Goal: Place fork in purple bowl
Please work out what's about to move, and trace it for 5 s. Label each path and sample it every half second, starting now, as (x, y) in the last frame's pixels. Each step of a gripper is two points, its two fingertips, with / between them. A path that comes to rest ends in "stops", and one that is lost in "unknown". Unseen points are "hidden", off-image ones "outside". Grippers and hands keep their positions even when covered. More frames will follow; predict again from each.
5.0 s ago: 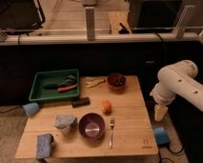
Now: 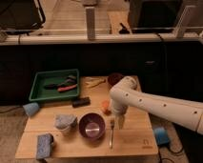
robot's right gripper: (119, 127)/(108, 107) (117, 126)/(106, 108) (116, 127)/(105, 109) (116, 127)/(104, 110) (115, 129)/(102, 112) (113, 131)/(100, 114) (112, 133)/(99, 116) (108, 129)/(101, 119) (108, 128)/(99, 117) (108, 127)/(98, 114) (107, 125)/(98, 114)

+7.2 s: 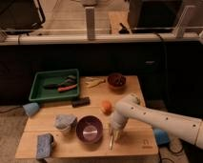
metal fork: (113, 134) (115, 131) (119, 125) (120, 115) (115, 109) (107, 108) (99, 112) (93, 120) (92, 125) (92, 127) (92, 128)
robot's right gripper: (111, 134)/(107, 128) (112, 131)/(111, 130) (118, 126)/(117, 125) (118, 114)/(118, 112) (115, 108)/(114, 106) (109, 106)/(108, 105) (96, 111)/(95, 110) (90, 121)/(89, 120) (92, 130)/(85, 124) (96, 134)/(78, 121) (97, 134)/(77, 121)

